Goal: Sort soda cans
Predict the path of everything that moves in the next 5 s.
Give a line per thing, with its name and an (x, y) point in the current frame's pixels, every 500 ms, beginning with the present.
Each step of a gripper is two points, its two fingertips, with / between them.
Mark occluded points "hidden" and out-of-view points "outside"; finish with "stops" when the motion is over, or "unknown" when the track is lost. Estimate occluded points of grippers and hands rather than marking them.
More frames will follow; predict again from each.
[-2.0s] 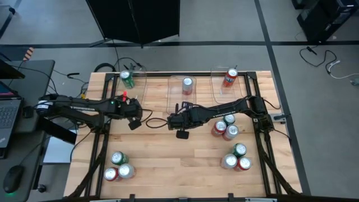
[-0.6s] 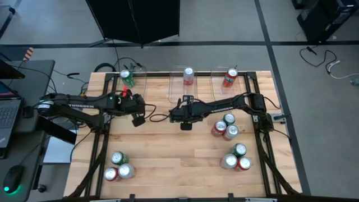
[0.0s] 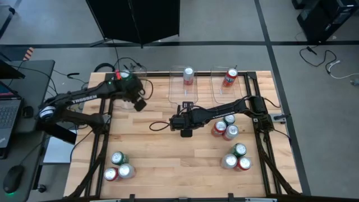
clear plastic bin: (131, 87) (131, 87) (133, 89) (136, 91) (137, 92) stops
robot's left gripper: (139, 96)/(139, 96) (144, 94)/(144, 95) (147, 88)/(147, 88) (150, 93)/(151, 93) (150, 91)/(150, 91) (148, 93)/(148, 93) (147, 102)/(147, 102) (149, 115)/(149, 115) (149, 118)/(149, 118) stops
robot's right gripper: (183, 117)/(183, 117) (184, 117)/(184, 117) (184, 117)/(184, 117) (184, 118)/(184, 118) (184, 119)/(184, 119) (182, 112)/(182, 112) (188, 111)/(188, 111) (209, 121)/(210, 119) (212, 131)/(217, 122) (219, 133)/(224, 120) (214, 134)/(220, 125)

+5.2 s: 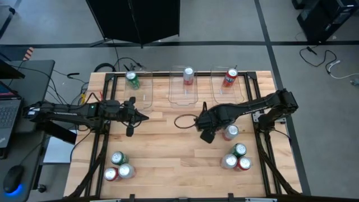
robot's right gripper: (208, 131)/(214, 122) (208, 94)/(216, 87) (212, 73)/(221, 69) (217, 71)/(226, 67) (217, 73)/(226, 70) (217, 74)/(225, 71) (214, 72)/(224, 69) (214, 72)/(223, 69) (214, 73)/(223, 70) (213, 73)/(223, 69) (211, 71)/(218, 65)

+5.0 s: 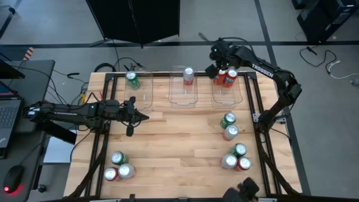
silver soda can: (231, 132) (231, 132) hidden hidden (231, 132) (224, 134) (216, 136) (191, 114) (179, 88) (183, 87) (187, 85)
robot's right gripper: (211, 71)/(218, 65) (213, 101)/(214, 100) (219, 130)/(223, 126) (227, 139)/(239, 132) (226, 134)/(238, 126) (221, 139)/(232, 130) (207, 140)/(214, 132) (184, 114)/(190, 106) (173, 89)/(180, 81) (181, 85)/(187, 78) (185, 88)/(191, 81)

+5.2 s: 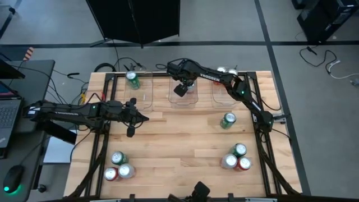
green soda can: (228, 121) (228, 121) (228, 121) (228, 121) (228, 121) (228, 121) hidden hidden hidden (209, 124) (186, 124)
robot's left gripper: (149, 119)/(149, 119) (149, 119)/(149, 119) (149, 119)/(149, 119) (148, 120)/(148, 120) (144, 120)/(144, 120) (138, 120)/(138, 120) stops
robot's right gripper: (185, 88)/(191, 81) (185, 89)/(193, 78) (187, 86)/(194, 77) (186, 91)/(191, 84) (185, 101)/(186, 100) (189, 119)/(189, 119) (213, 119)/(213, 119) (230, 123)/(232, 122) (225, 122)/(236, 115) (210, 126)/(217, 120) (184, 127)/(189, 119)

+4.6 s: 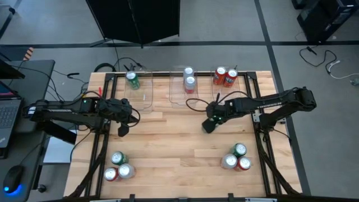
green soda can: (209, 124) (180, 124) (167, 121) (163, 120) (163, 120) (167, 121) (182, 125) (183, 125) hidden (183, 125) (183, 125)
robot's right gripper: (205, 126)/(212, 120) (178, 127)/(182, 119) (163, 127)/(166, 117) (161, 129)/(164, 119) (158, 128)/(162, 117) (156, 124)/(159, 112) (168, 126)/(169, 123) (186, 129)/(187, 121) (189, 125)/(189, 119) (190, 121)/(191, 121) (189, 125)/(190, 123)

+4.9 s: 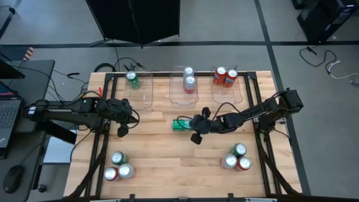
green soda can: (183, 125) (183, 125) (185, 126) (190, 129) (195, 131) (199, 133) (203, 135) (204, 134) (203, 133) (202, 128) (201, 123)
robot's left gripper: (138, 121)/(138, 122) (138, 121)/(138, 122) (138, 121)/(138, 122) (138, 121)/(138, 122) (144, 123)/(144, 123) (152, 125)/(152, 125) stops
robot's right gripper: (189, 125)/(189, 124) (190, 128)/(194, 118) (188, 132)/(191, 121) (188, 128)/(190, 120) (196, 132)/(199, 124) (213, 143)/(216, 135) (212, 143)/(216, 135) (211, 143)/(215, 136) (209, 142)/(214, 135) (206, 138)/(213, 131) (203, 135)/(211, 128)

